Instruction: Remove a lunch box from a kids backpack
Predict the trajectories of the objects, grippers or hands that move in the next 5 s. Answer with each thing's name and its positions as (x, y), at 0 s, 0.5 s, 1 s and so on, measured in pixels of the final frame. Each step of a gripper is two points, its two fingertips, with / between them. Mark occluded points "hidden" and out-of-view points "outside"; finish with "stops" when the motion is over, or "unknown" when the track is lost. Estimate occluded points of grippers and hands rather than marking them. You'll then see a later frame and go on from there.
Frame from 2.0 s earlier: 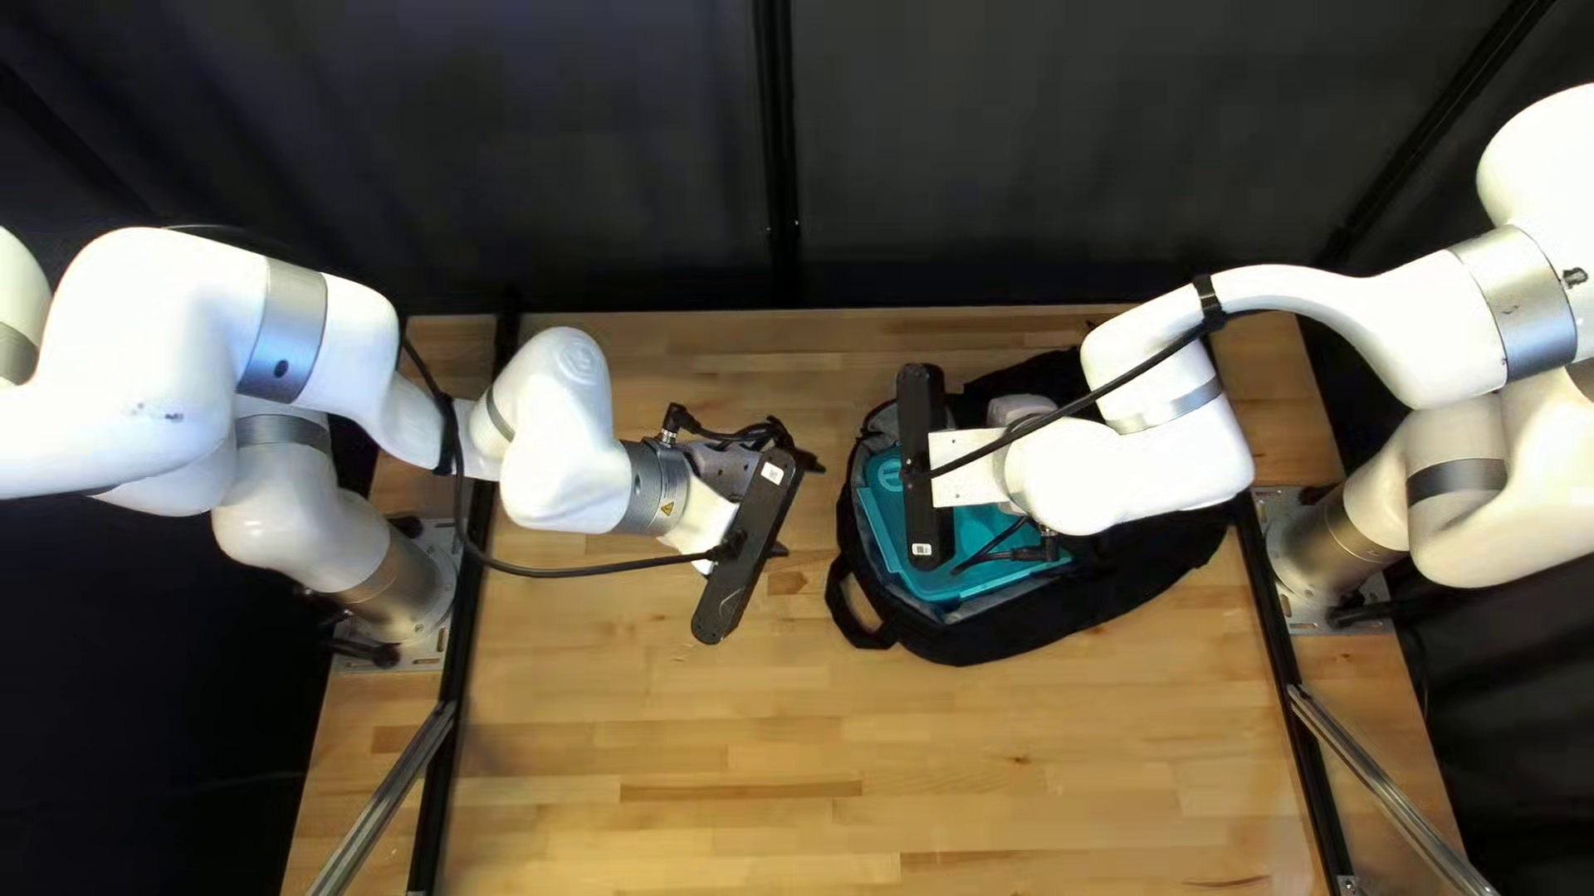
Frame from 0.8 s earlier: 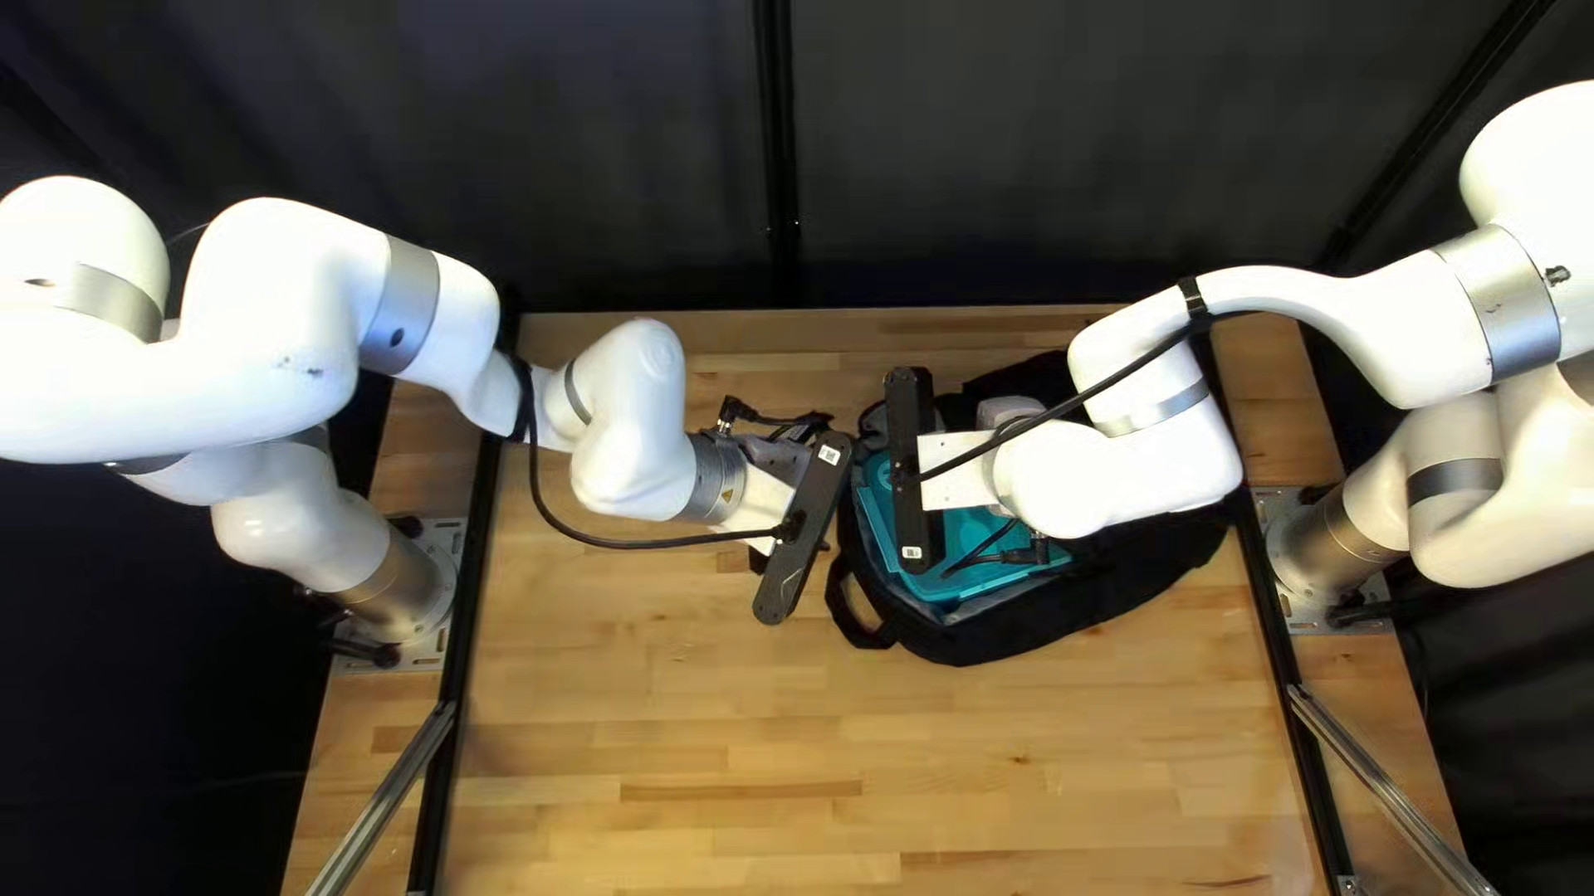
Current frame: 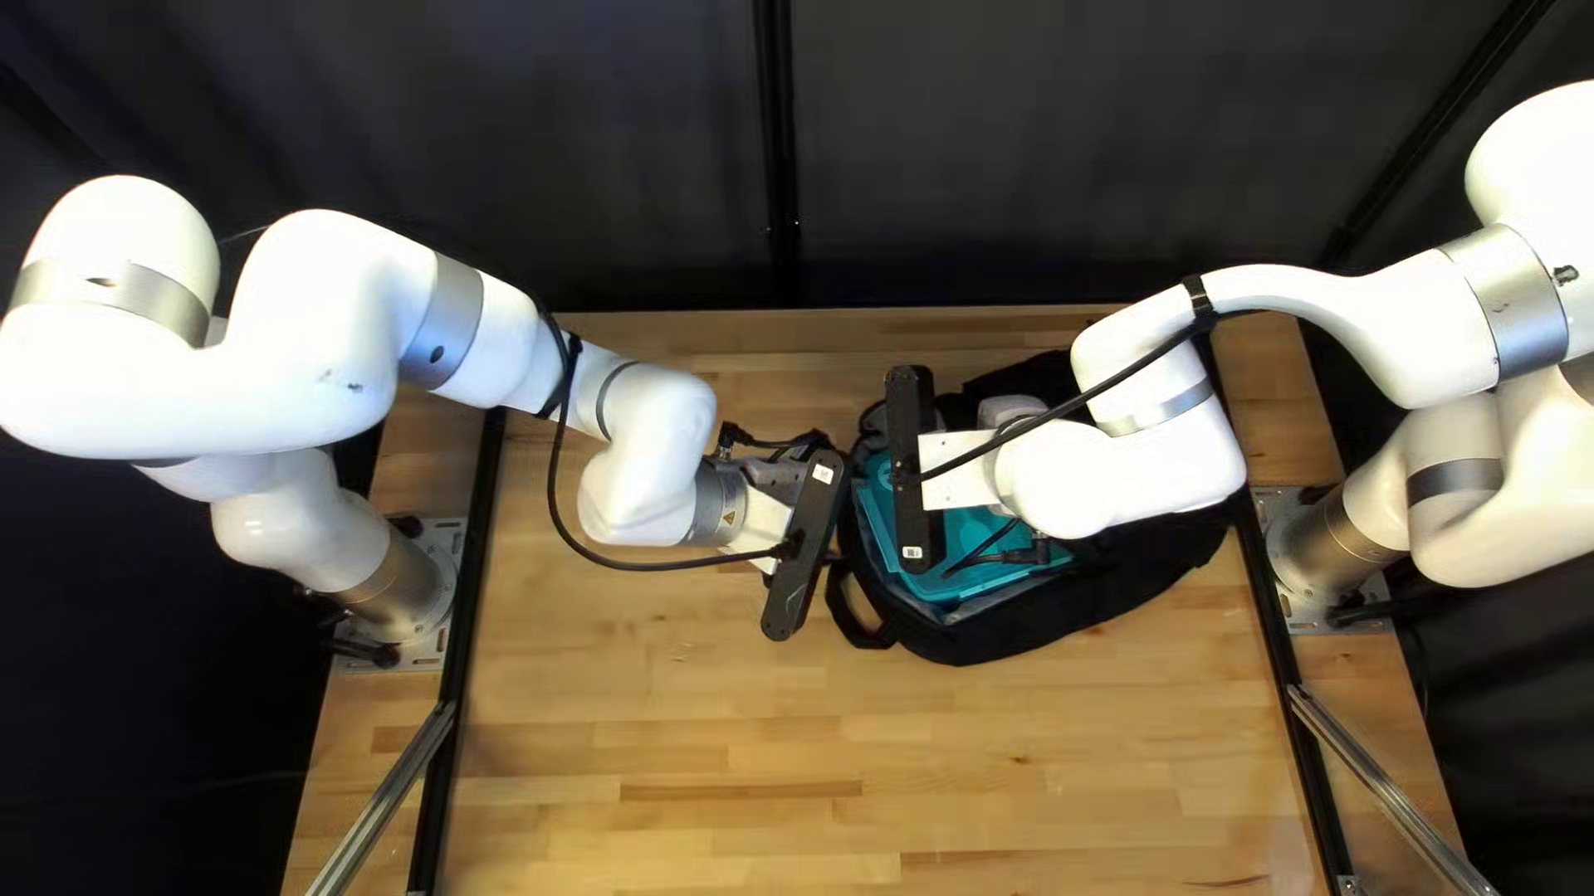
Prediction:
robot's left gripper: (850, 469)/(827, 546) (856, 464)/(838, 542) (868, 464)/(853, 542) (873, 462)/(858, 541) (882, 459)/(867, 537) (882, 455)/(868, 534) (886, 454)/(872, 533) (890, 454)/(876, 532) (881, 463)/(866, 541) (878, 469)/(859, 546) (878, 504)/(877, 509)

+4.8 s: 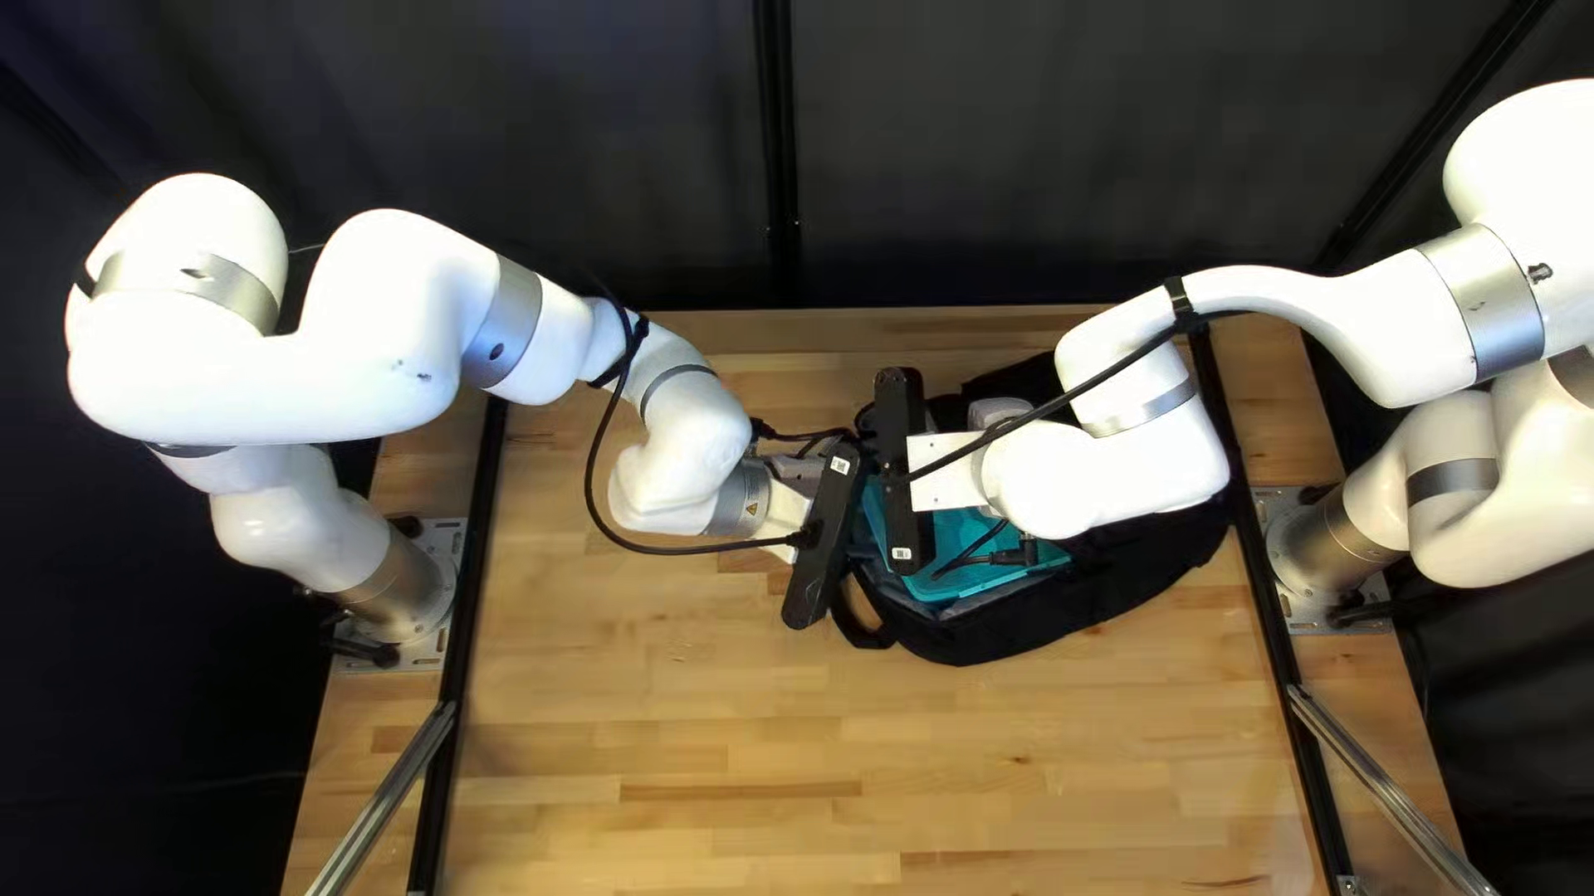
teal lunch box: (966, 513) (961, 509) (945, 514) (938, 516) (935, 516) (928, 518) (922, 520) (913, 523) (900, 529) (878, 539) (847, 555)
black backpack: (1036, 508) (1029, 500) (1008, 501) (995, 503) stops
robot's left gripper: (882, 475)/(865, 535) (881, 514)/(881, 514) (860, 528)/(860, 528) (855, 522)/(855, 522) (855, 510)/(855, 510) (854, 505)/(854, 505) (847, 504)/(847, 504) (837, 503)/(837, 503) (826, 510)/(826, 510) (802, 519)/(802, 519) (766, 544)/(766, 544)
robot's right gripper: (980, 447)/(980, 447) (981, 446)/(981, 446) (994, 436)/(994, 436) (998, 438)/(998, 438) (987, 453)/(987, 453) (989, 455)/(989, 455) (995, 454)/(995, 454) (999, 457)/(999, 457) (1008, 452)/(1008, 452) (1020, 447)/(1020, 447) (1033, 443)/(1033, 443)

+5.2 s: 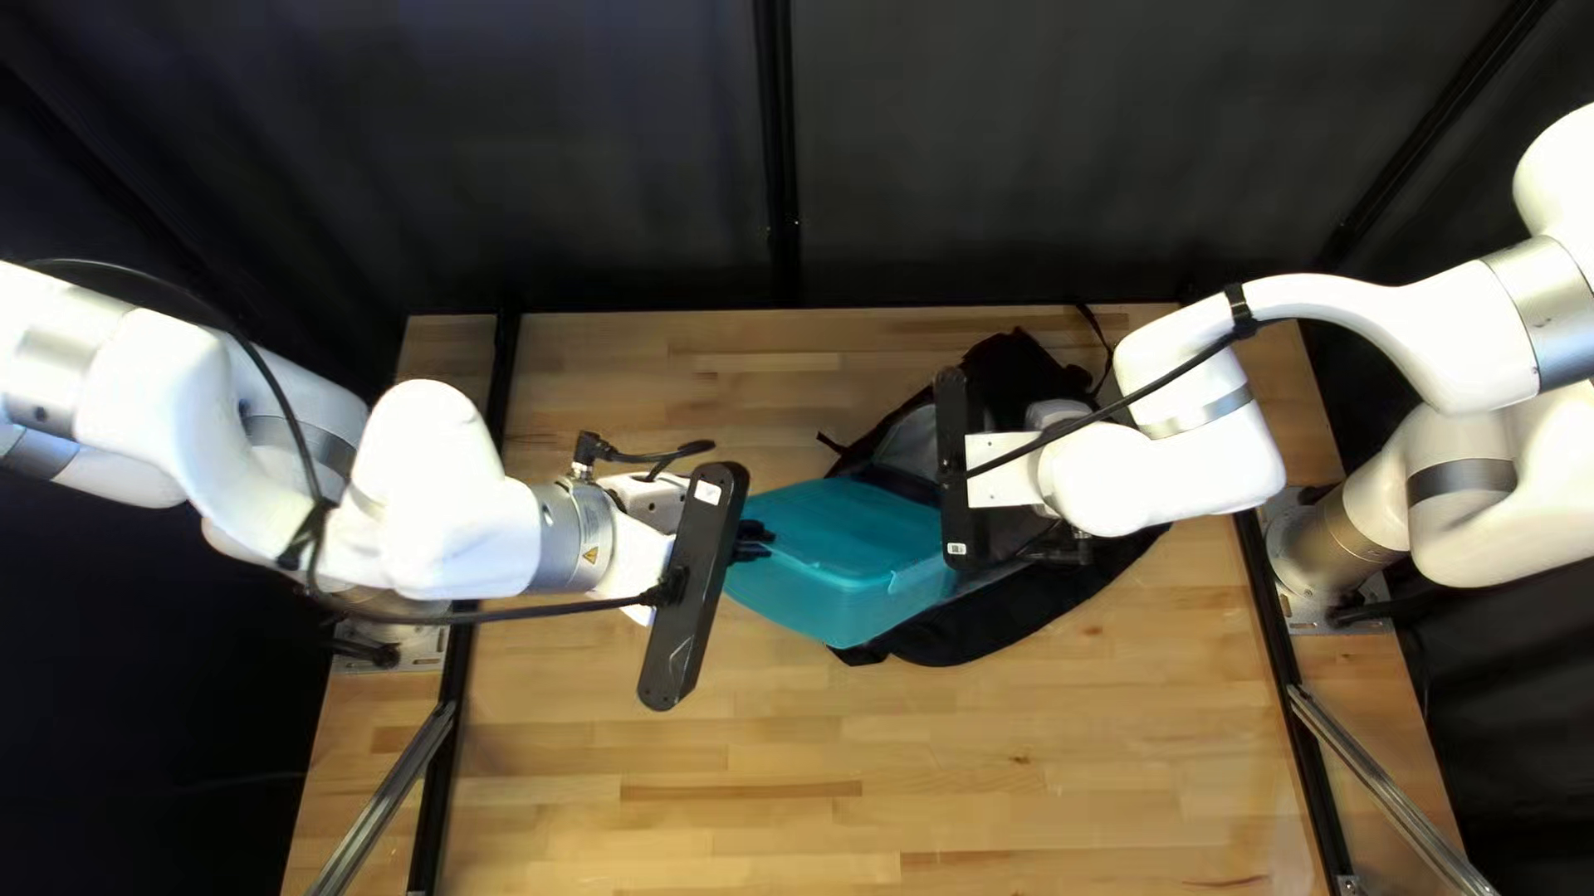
teal lunch box: (837, 560) (792, 562) (742, 505) (697, 449) (674, 391) (686, 388) (707, 405) (729, 421) (745, 466) (755, 510) (761, 542)
black backpack: (994, 505) (1008, 510) (1028, 523) (1041, 533) stops
robot's left gripper: (755, 543)/(755, 543) (712, 544)/(712, 544) (685, 453)/(685, 453) (666, 399)/(666, 399) (657, 340)/(657, 340) (658, 291)/(658, 291) (664, 307)/(664, 307) (691, 410)/(691, 410) (709, 494)/(709, 494) (714, 574)/(714, 574) (709, 620)/(708, 622)
robot's right gripper: (1035, 448)/(1035, 448) (1050, 458)/(1050, 458) (1069, 510)/(1069, 510) (1067, 555)/(1067, 555) (1082, 648)/(1050, 564) (1083, 667)/(1043, 582) (1070, 673)/(1025, 590) stops

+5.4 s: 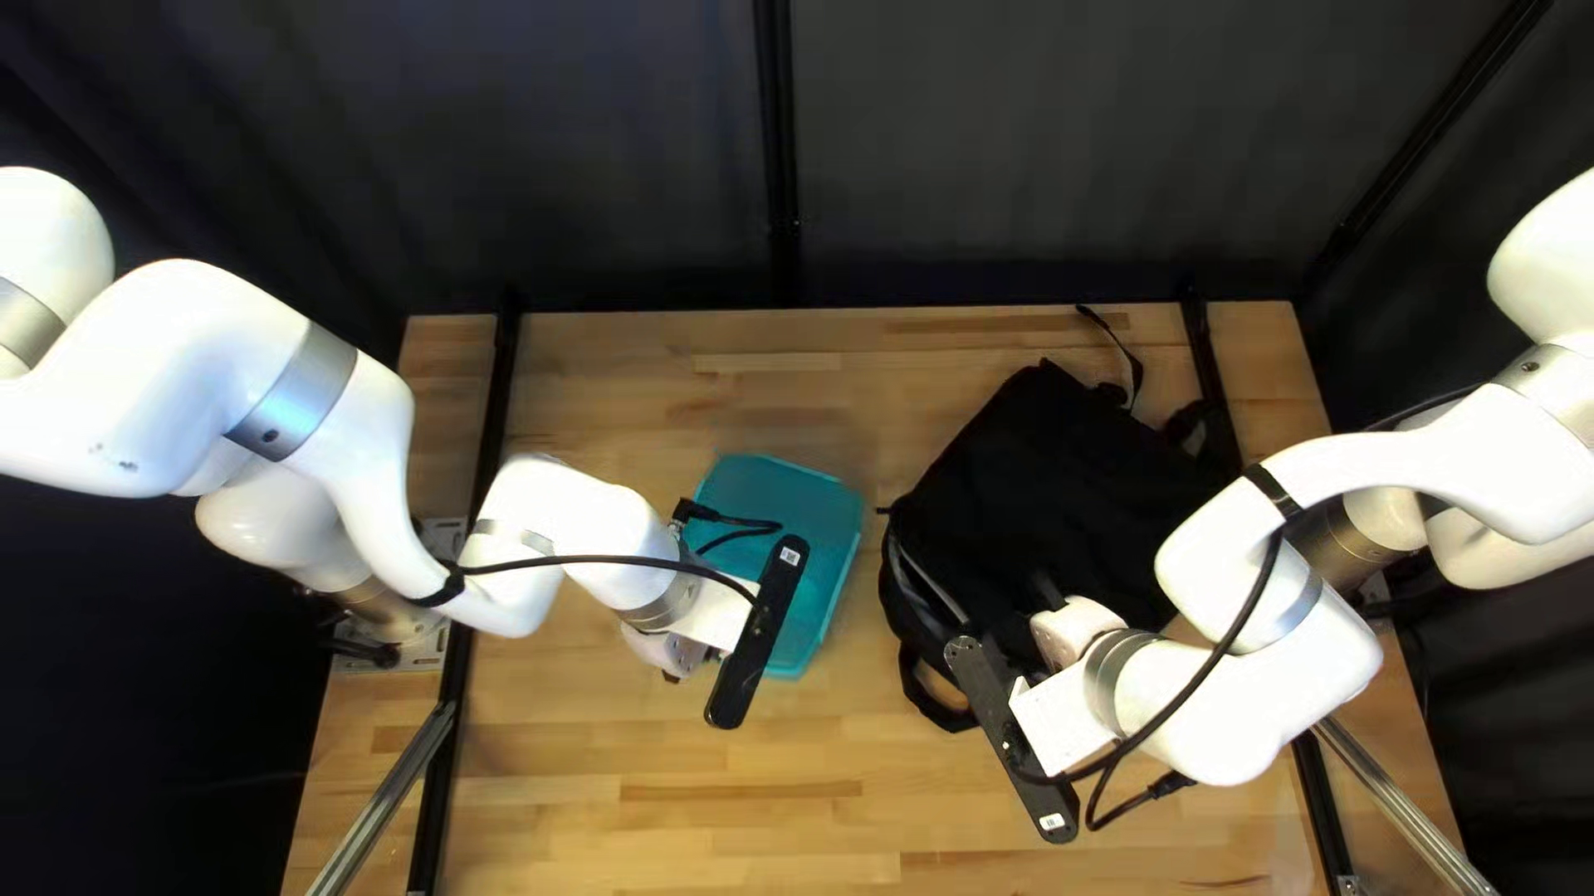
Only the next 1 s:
robot's left gripper: (719, 618)/(696, 673) (724, 606)/(688, 691) (702, 527)/(662, 622)

